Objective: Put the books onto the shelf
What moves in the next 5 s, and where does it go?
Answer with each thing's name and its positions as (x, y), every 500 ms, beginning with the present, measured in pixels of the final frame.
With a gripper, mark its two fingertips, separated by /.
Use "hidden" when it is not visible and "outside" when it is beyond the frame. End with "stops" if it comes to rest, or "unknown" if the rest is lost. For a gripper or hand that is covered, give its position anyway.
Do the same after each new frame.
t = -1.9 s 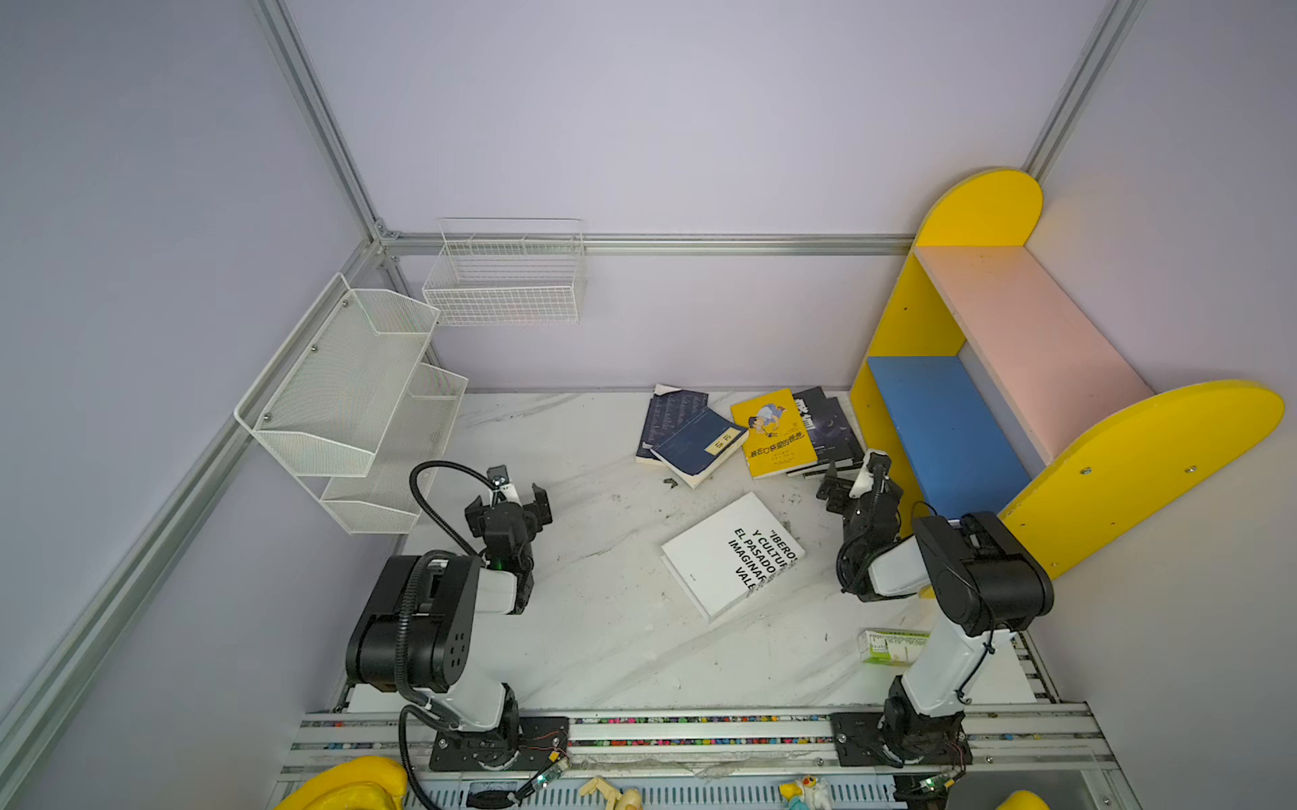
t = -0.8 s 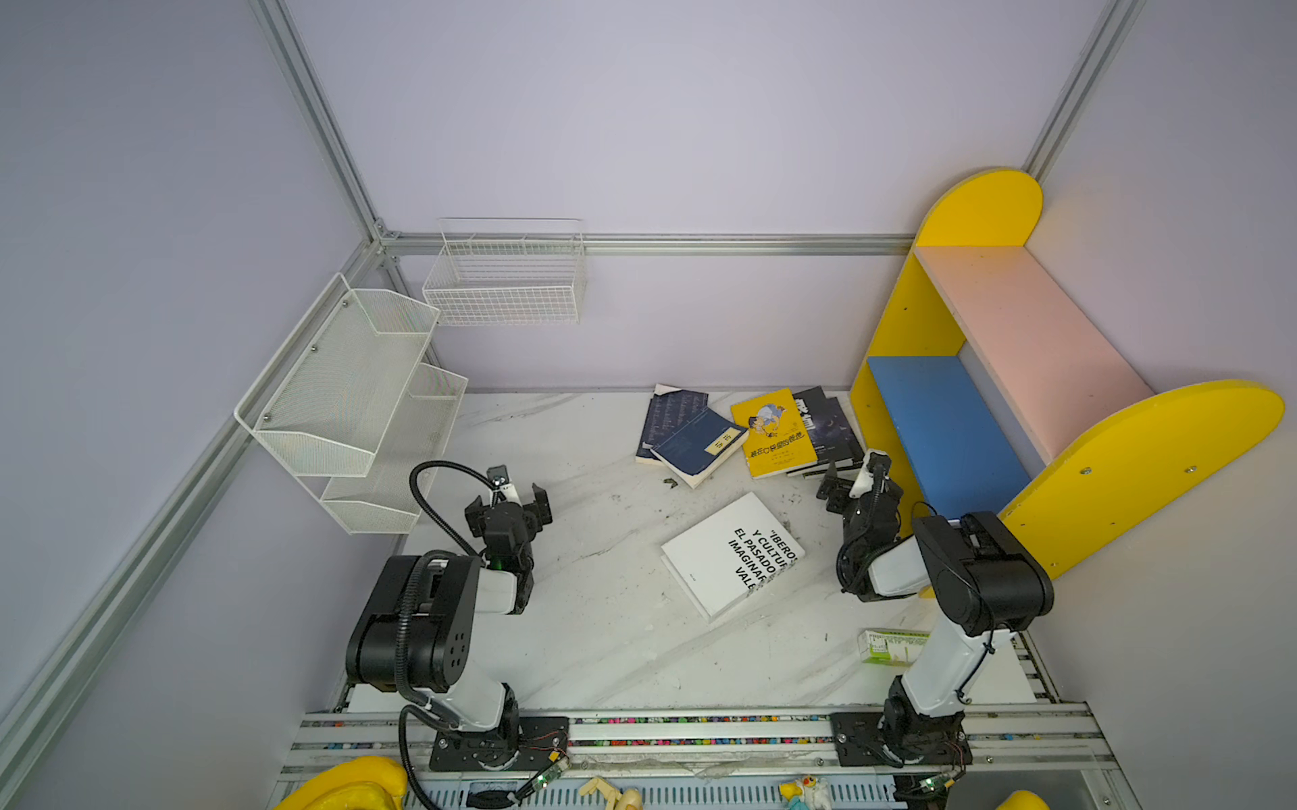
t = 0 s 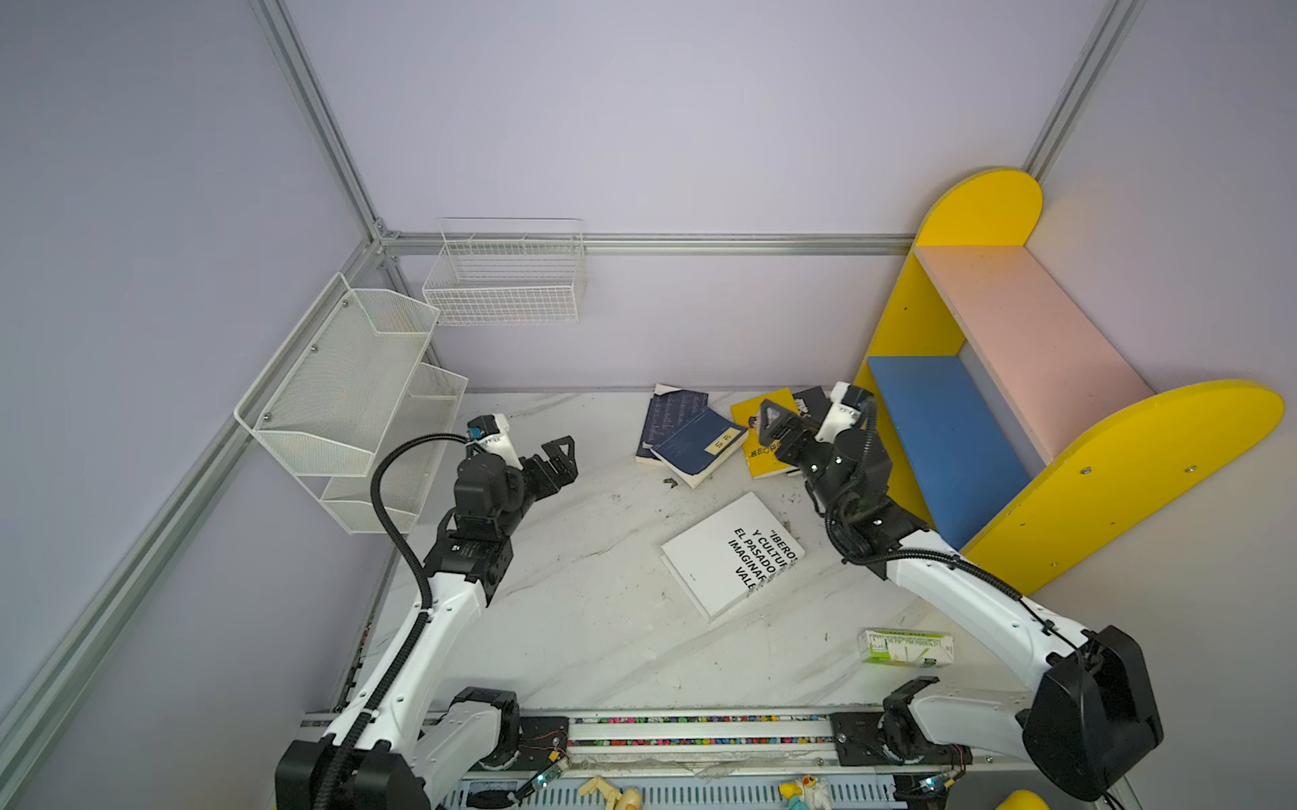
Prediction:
white book with black lettering: (732, 553) (732, 553) (732, 553) (732, 552) (732, 547) (727, 534) (721, 505) (709, 461) (695, 427) (669, 492) (669, 492)
robot's left gripper: (530, 461)/(572, 442) (590, 467)/(621, 444) (629, 517)/(654, 486) (675, 571)/(698, 544) (678, 566)/(692, 552) (675, 537)/(679, 533) (679, 500)/(680, 499) (682, 423)/(683, 422) (667, 381)/(667, 380) (661, 365)/(661, 364) (596, 457)/(623, 435)
robot's right gripper: (763, 403)/(800, 418) (690, 408)/(728, 420) (745, 467)/(784, 476) (738, 513)/(771, 515) (739, 515)/(769, 517) (736, 507)/(765, 510) (731, 487)/(755, 495) (761, 453)/(775, 469) (771, 443)/(766, 459) (753, 448)/(744, 470) (718, 459)/(734, 471)

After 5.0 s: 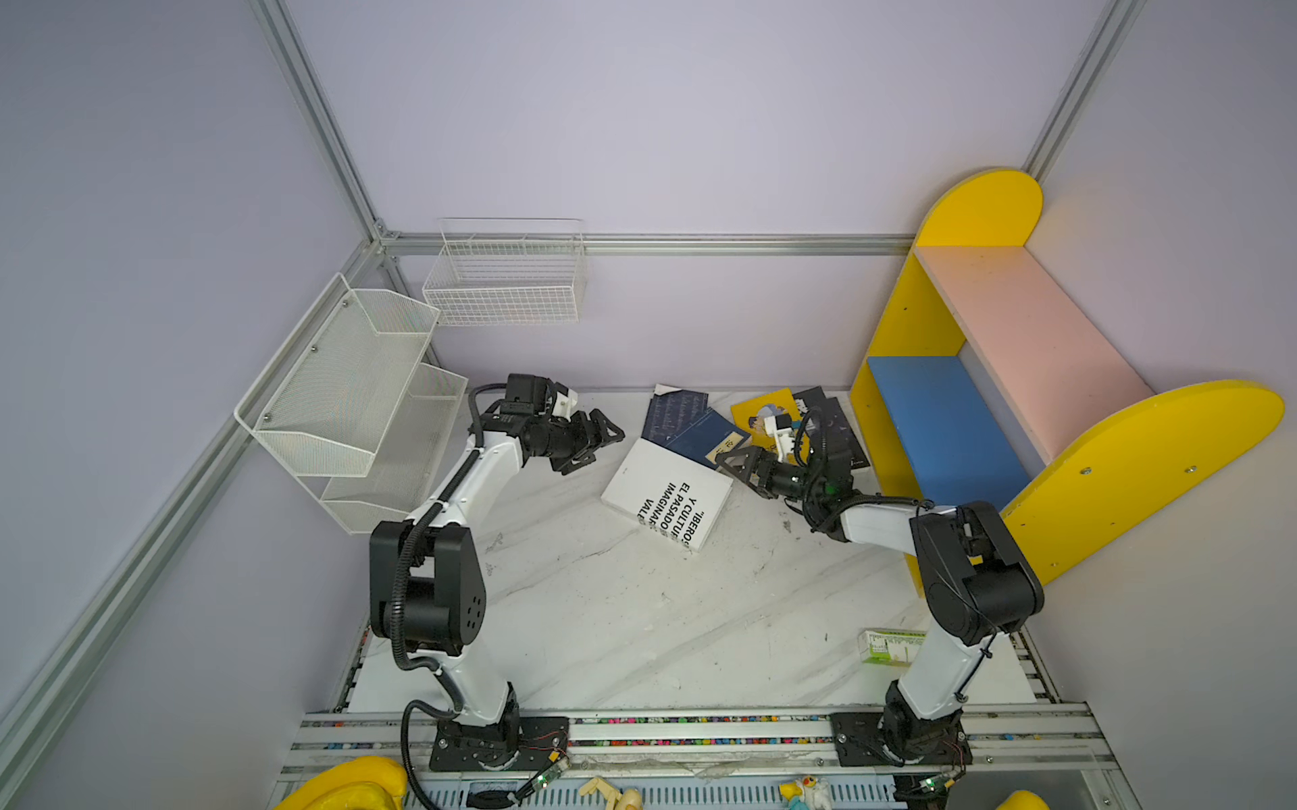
white book with black lettering: (669, 492) (669, 492) (673, 489) (686, 475) (696, 467) (703, 464) (707, 462) (709, 453) (713, 431) (835, 371) (904, 373)
robot's left gripper: (596, 457)/(623, 435) (586, 497)/(616, 470) (615, 510)/(640, 479) (656, 501)/(671, 467) (689, 504)/(699, 467) (701, 516)/(711, 481) (708, 513)/(718, 481) (705, 512)/(716, 479) (657, 459)/(668, 425) stops
robot's right gripper: (718, 459)/(734, 471) (714, 499)/(736, 512) (706, 494)/(719, 506) (707, 497)/(718, 511) (716, 488)/(728, 504) (722, 493)/(727, 511) (717, 499)/(721, 515) (721, 494)/(723, 503) (729, 470)/(729, 479) (831, 412)/(829, 422) (890, 403)/(889, 417)

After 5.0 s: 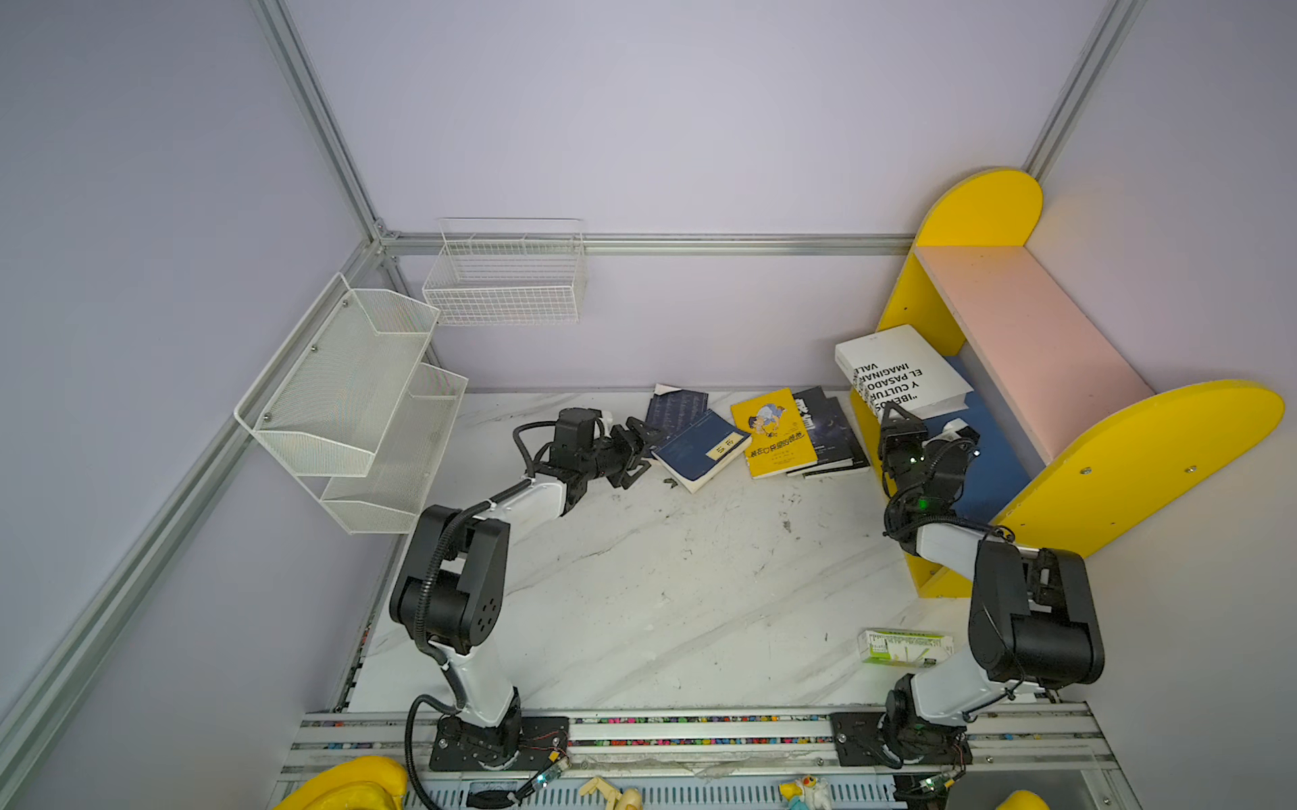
white book with black lettering: (904, 373) (918, 377) (932, 381) stops
robot's left gripper: (650, 462)/(665, 432) (649, 459)/(661, 428) (649, 455)/(660, 423) (651, 452)/(661, 419) (652, 456)/(662, 424) (654, 455)/(661, 423) (647, 456)/(655, 424) (641, 463)/(653, 426) (643, 488)/(673, 455) (655, 464)/(687, 437) (642, 474)/(675, 451)
robot's right gripper: (890, 403)/(889, 417) (926, 408)/(923, 422) (931, 385)/(922, 414) (915, 395)/(915, 437) (922, 404)/(928, 440) (913, 401)/(923, 436) (914, 393)/(924, 427) (922, 397)/(936, 437) (845, 420)/(867, 457) (771, 416)/(797, 436) (715, 404)/(741, 413)

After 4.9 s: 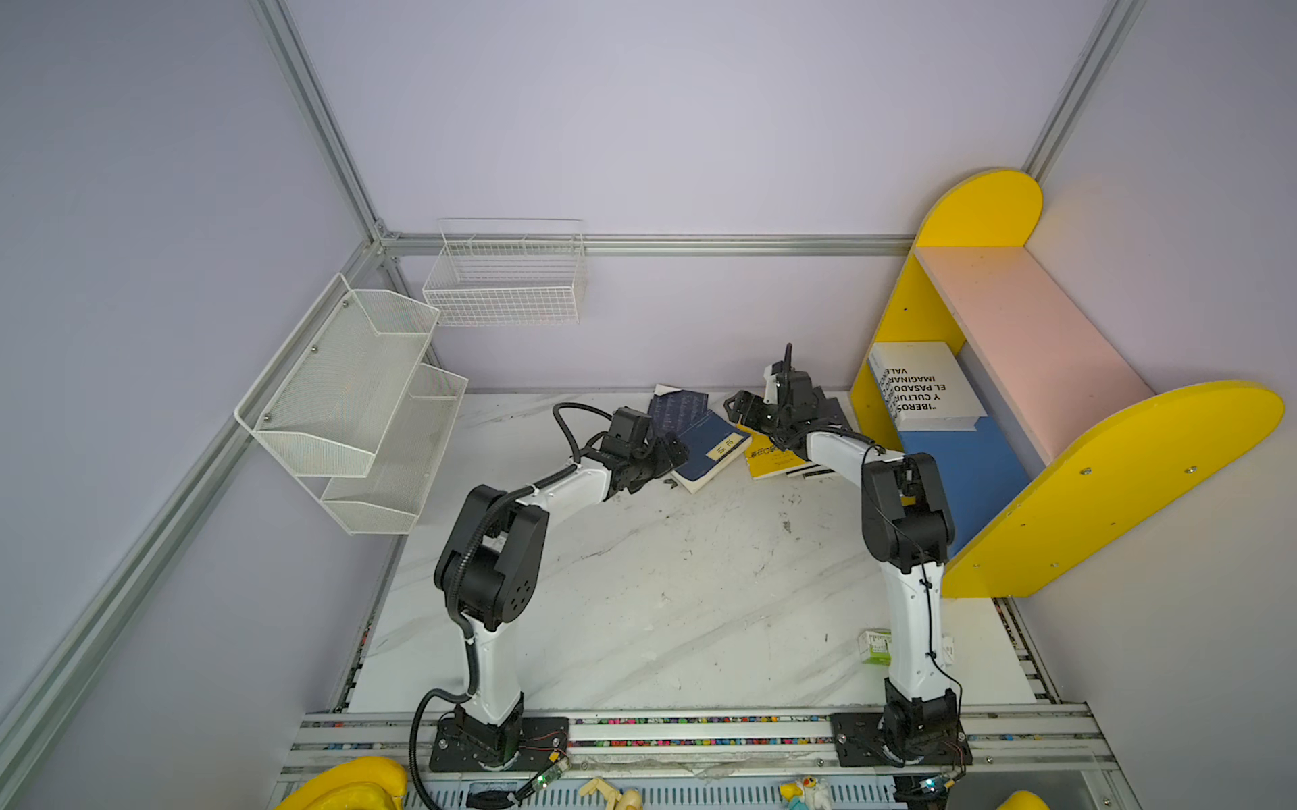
blue book with yellow label: (701, 448) (697, 451) (694, 451) (694, 409) (699, 373) (707, 371) (718, 380) (717, 394) (698, 402) (687, 364) (681, 322)
robot's left gripper: (650, 472)/(686, 450) (656, 465)/(682, 442) (670, 461)/(673, 456) (674, 415)/(676, 413) (675, 380)/(676, 377) (682, 380)/(683, 377) (654, 392)/(669, 370) (650, 391)/(664, 376) (678, 408)/(684, 401) (678, 372)/(680, 371) (682, 330)/(683, 328)
robot's right gripper: (724, 403)/(751, 413) (693, 415)/(718, 422) (689, 418)/(713, 424) (748, 385)/(769, 407) (714, 397)/(719, 422) (709, 383)/(708, 393) (717, 400)/(717, 403) (730, 418)/(730, 420) (712, 421)/(712, 424) (720, 402)/(723, 419) (702, 381)/(697, 396)

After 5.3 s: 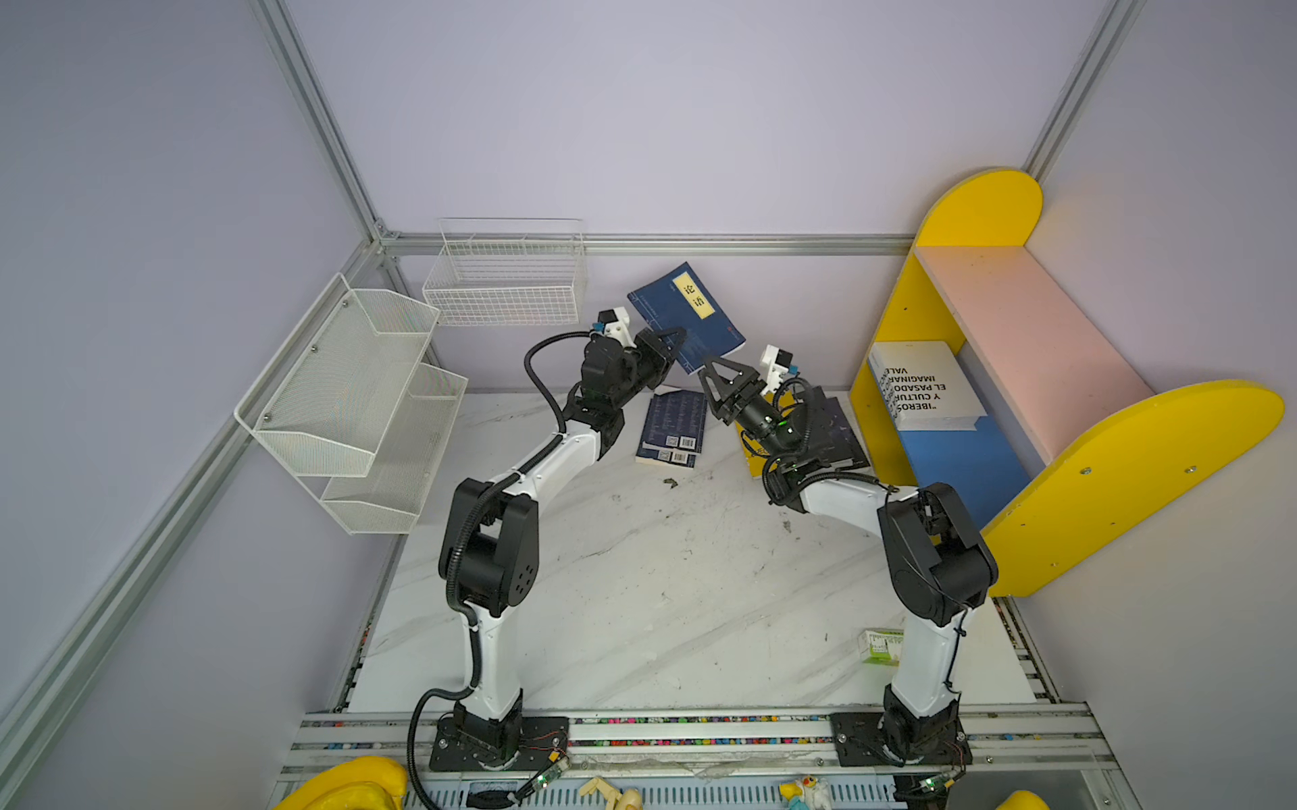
blue book with yellow label: (687, 318) (689, 318) (697, 317) (765, 283) (955, 181) (990, 229) (992, 248) (986, 258) (980, 265) stops
robot's left gripper: (683, 333)/(684, 331) (684, 333)/(685, 331) (688, 334)/(689, 332) (632, 344)/(639, 323) (611, 373)/(621, 352) (618, 383)/(626, 361) (629, 397)/(631, 373) (629, 396)/(630, 372) (630, 397)/(630, 373) stops
robot's right gripper: (704, 358)/(699, 372) (694, 361)/(692, 373) (689, 356)/(688, 359) (745, 326)/(745, 329) (924, 217)/(925, 222) (958, 260)/(958, 265) (958, 264)/(958, 270) (954, 269)/(954, 275) (956, 256)/(954, 286) (983, 261)/(983, 305) (942, 257)/(957, 300)

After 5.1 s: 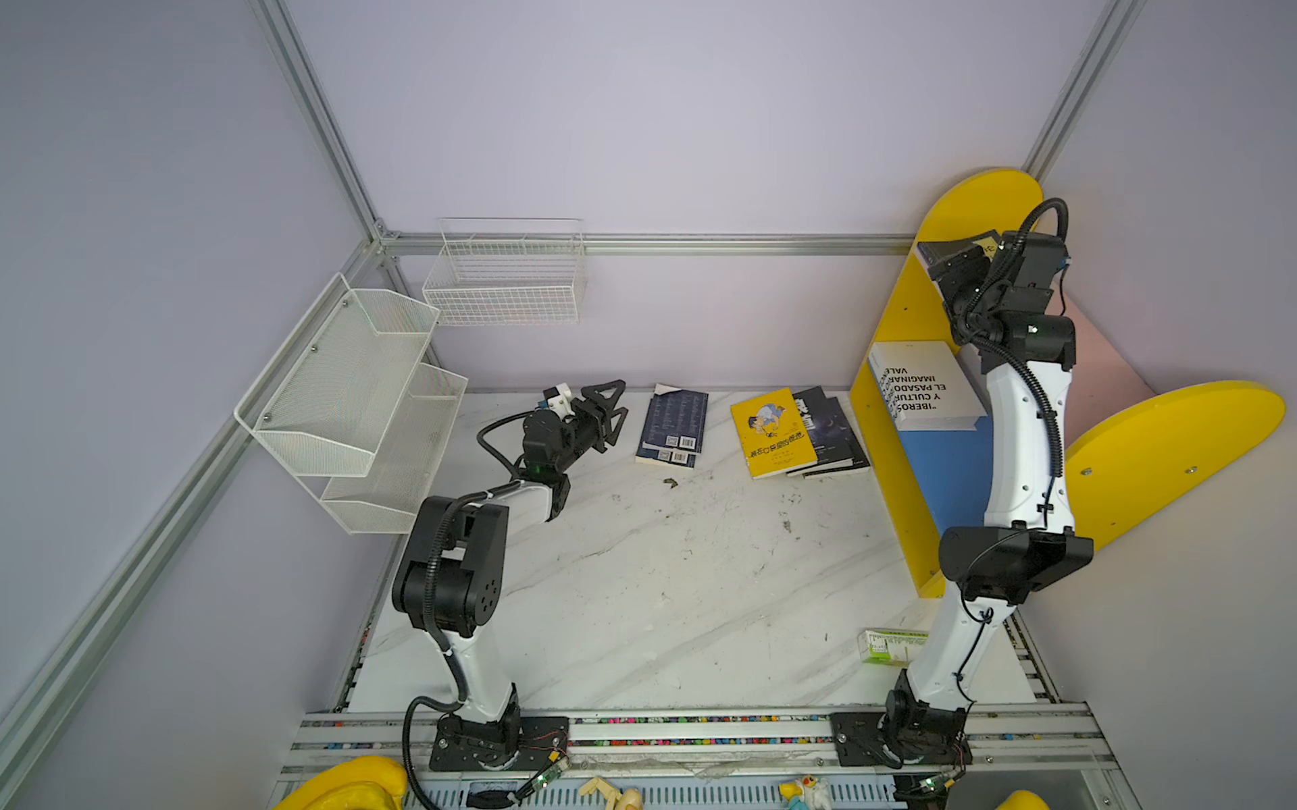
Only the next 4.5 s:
navy book with QR codes: (673, 425) (673, 425) (673, 425) (673, 425) (665, 424) (650, 435) (647, 460) stops
robot's left gripper: (626, 409)/(624, 384) (625, 409)/(623, 384) (620, 441)/(638, 411) (617, 442)/(651, 422) (619, 453)/(651, 433) (627, 451)/(657, 429) (620, 499)/(650, 470) (615, 490)/(643, 464) (623, 466)/(640, 445) (618, 476)/(622, 473)
robot's right gripper: (944, 261)/(962, 304) (950, 273)/(974, 314) (775, 316)/(811, 338) (710, 407)/(736, 422) (689, 417)/(709, 431) (659, 434)/(676, 441) (661, 479)/(680, 483) (665, 466)/(679, 469) (643, 468)/(652, 468) (640, 470)/(651, 470)

